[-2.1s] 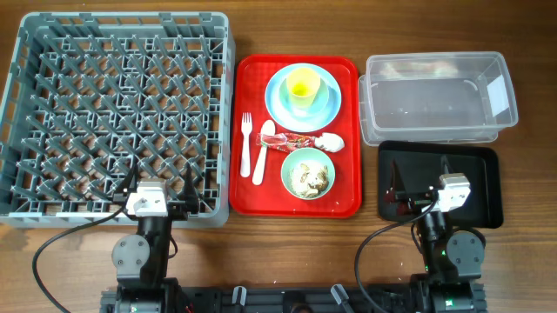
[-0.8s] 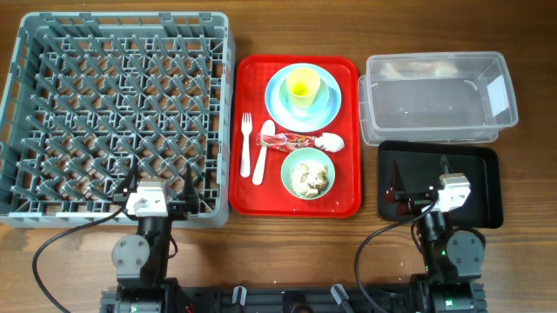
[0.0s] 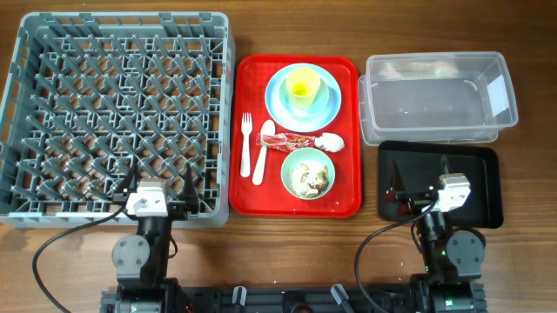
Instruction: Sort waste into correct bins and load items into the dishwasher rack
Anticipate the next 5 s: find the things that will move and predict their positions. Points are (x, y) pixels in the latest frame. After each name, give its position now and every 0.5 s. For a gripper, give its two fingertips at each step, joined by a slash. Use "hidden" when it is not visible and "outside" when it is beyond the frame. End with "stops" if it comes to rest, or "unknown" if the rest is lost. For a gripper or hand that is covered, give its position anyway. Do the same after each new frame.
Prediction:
robot's left gripper: (136, 165)/(185, 165) (175, 154)/(220, 183) (205, 97)/(234, 126) (245, 112)/(246, 112) (251, 127)/(257, 128) (254, 144)/(259, 144) (257, 145)/(266, 147) (259, 146)/(264, 147) (258, 149)/(268, 150) stops

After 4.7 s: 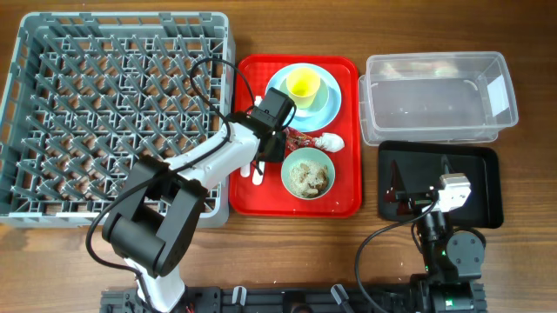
white plastic spoon: (263, 152) (263, 152) (263, 152) (264, 152) hidden hidden hidden hidden (207, 130) stops
robot's left gripper: (261, 148)/(271, 149) (261, 149)/(270, 150) (265, 149)/(266, 149) (248, 121)/(248, 121) (195, 106)/(195, 106) (208, 108)/(209, 108) (205, 108)/(209, 108) (208, 109)/(209, 109) (279, 121)/(279, 121) (267, 139)/(280, 139) (246, 135)/(254, 133)

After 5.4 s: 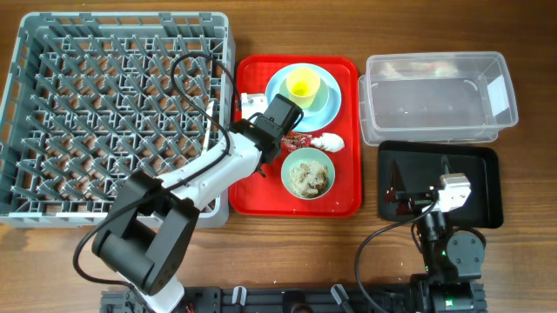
white plastic fork: hidden hidden hidden (259, 146) (259, 147) hidden hidden hidden (215, 151) stops
robot's left gripper: (247, 137)/(254, 136) (244, 141)/(256, 141) (243, 139)/(252, 139) (251, 141)/(262, 140) (261, 141)/(263, 141) (256, 133)/(257, 133) (207, 107)/(207, 107) (210, 112)/(210, 112) (204, 113)/(221, 114) (228, 116)/(228, 116) (276, 127)/(280, 128)

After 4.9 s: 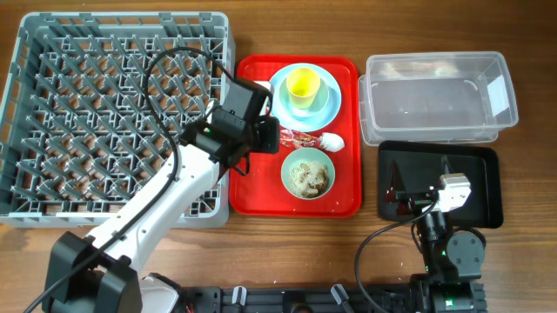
robot's left gripper: (270, 130)/(274, 130) (264, 119)/(291, 120) (258, 116)/(298, 118) (270, 115)/(287, 116) (276, 112)/(285, 112) (246, 103)/(252, 103) (167, 102)/(211, 86) (169, 105)/(210, 87) stops
robot's right gripper: (395, 160)/(442, 157) (395, 160)/(442, 157) (395, 160)/(442, 157) (395, 160)/(442, 157) (395, 160)/(442, 157) (395, 160)/(442, 157) (395, 160)/(442, 157) (395, 159)/(438, 158) (407, 151)/(448, 159) (368, 142)/(387, 155) (318, 156)/(319, 156)

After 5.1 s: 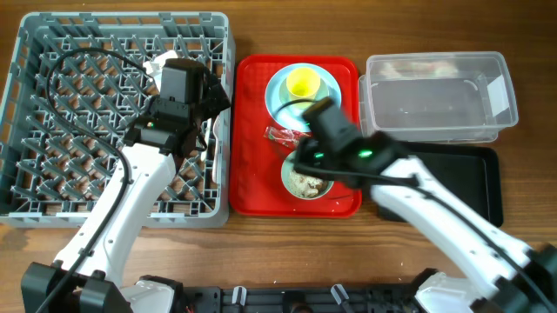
black tray: (440, 184) (440, 184) (440, 184) (440, 184) (440, 184) (440, 184) (440, 184) (431, 184) (425, 184) stops
robot's right gripper: (294, 158)/(302, 160) (278, 176)/(291, 177) (277, 177)/(289, 178) (275, 181)/(286, 181) (270, 158)/(311, 159) (399, 155)/(399, 155) (390, 176)/(390, 176) (368, 182)/(368, 183) (368, 195)/(374, 196) (312, 145)/(327, 145) (265, 183)/(290, 175)

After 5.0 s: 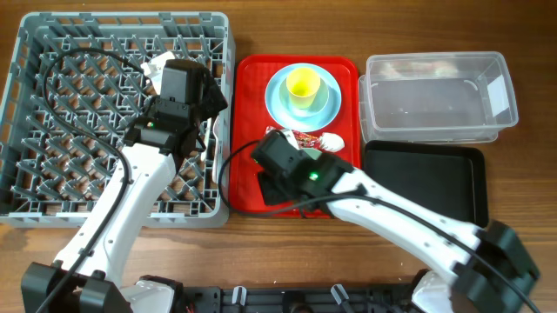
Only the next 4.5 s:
light green bowl: (307, 173) (307, 173) (338, 159) (403, 149) (428, 163) (422, 163) (419, 161) (423, 155) (423, 153) (418, 158)
rice and food scraps: hidden hidden hidden hidden (430, 170) (427, 174) (424, 178) (420, 186) (418, 190) (418, 190)
robot's right gripper: (265, 183)/(290, 175) (272, 179)/(284, 175) (289, 177)/(289, 177) (404, 136)/(404, 136) (407, 148)/(408, 149) (402, 157)/(402, 157) (426, 150)/(427, 150) (430, 144)/(430, 144) stops

